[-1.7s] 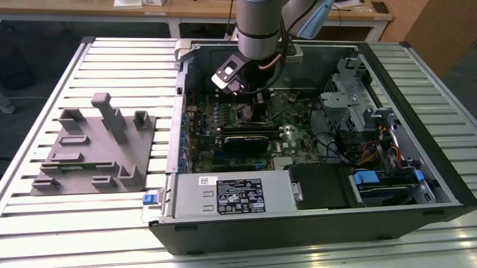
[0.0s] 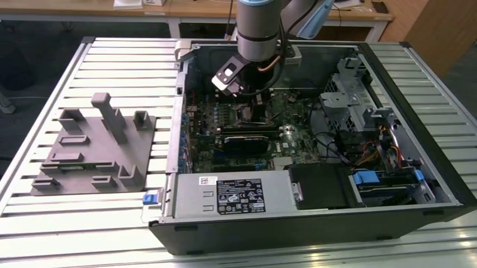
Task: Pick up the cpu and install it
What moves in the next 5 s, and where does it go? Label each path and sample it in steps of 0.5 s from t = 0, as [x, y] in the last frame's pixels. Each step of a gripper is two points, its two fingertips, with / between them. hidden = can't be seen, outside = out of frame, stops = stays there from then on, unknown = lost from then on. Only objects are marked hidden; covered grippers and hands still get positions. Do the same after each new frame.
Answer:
gripper: [255, 124]/[252, 111] [255, 124]/[252, 111] [254, 124]/[252, 112] [254, 124]/[252, 112] [255, 124]/[252, 112] [255, 125]/[252, 111] [255, 124]/[252, 109] [255, 121]/[252, 107] [255, 119]/[253, 108] [254, 112]/[254, 111] [254, 110]/[254, 110]

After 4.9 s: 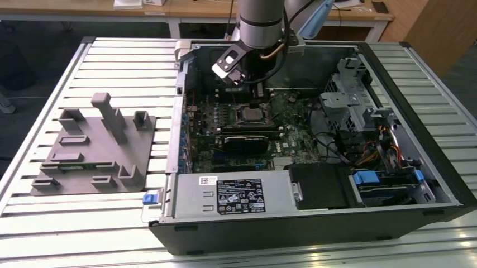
gripper: [254, 110]/[254, 110] [254, 110]/[254, 110] [254, 110]/[254, 109] [254, 109]/[254, 109] [254, 108]/[254, 108] [254, 106]/[254, 105] [255, 102]/[255, 102] [255, 103]/[255, 103] [257, 105]/[257, 104] [264, 105]/[264, 105] [265, 102]/[265, 102]

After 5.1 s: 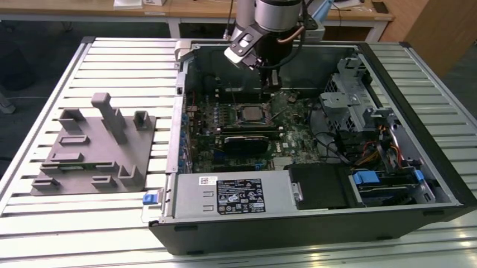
gripper: [265, 102]/[265, 101] [272, 101]/[272, 101] [276, 101]/[276, 101] [279, 101]/[279, 101] [281, 101]/[281, 101] [282, 100]/[282, 100] [285, 100]/[285, 100] [288, 99]/[288, 99] [290, 99]/[290, 99] stops

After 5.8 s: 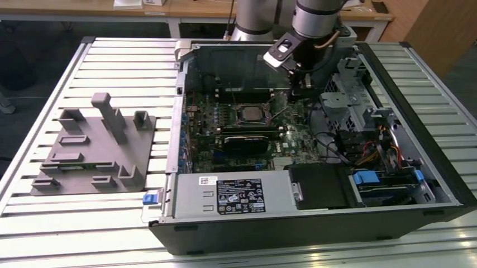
metal CPU socket retention frame: [277, 106] [276, 105] [271, 104] [268, 103] [265, 104] [262, 104] [259, 106] [256, 107] [254, 109] stops
gripper: [292, 103]/[292, 102] [288, 103]/[288, 102] [281, 103]/[281, 103] [276, 103]/[276, 103] [272, 104]/[272, 103] [268, 105]/[268, 105] [258, 106]/[258, 106] [254, 107]/[254, 107] [250, 108]/[250, 108] [247, 111]/[247, 111] [246, 113]/[246, 113]

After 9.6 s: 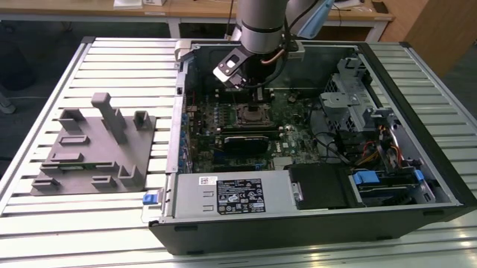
gripper: [253, 113]/[253, 113] [253, 113]/[253, 113] [253, 112]/[253, 112] [253, 111]/[253, 111] [253, 109]/[253, 109] [254, 108]/[254, 107] [254, 103]/[254, 103] [255, 97]/[255, 97] [256, 93]/[256, 92] stops

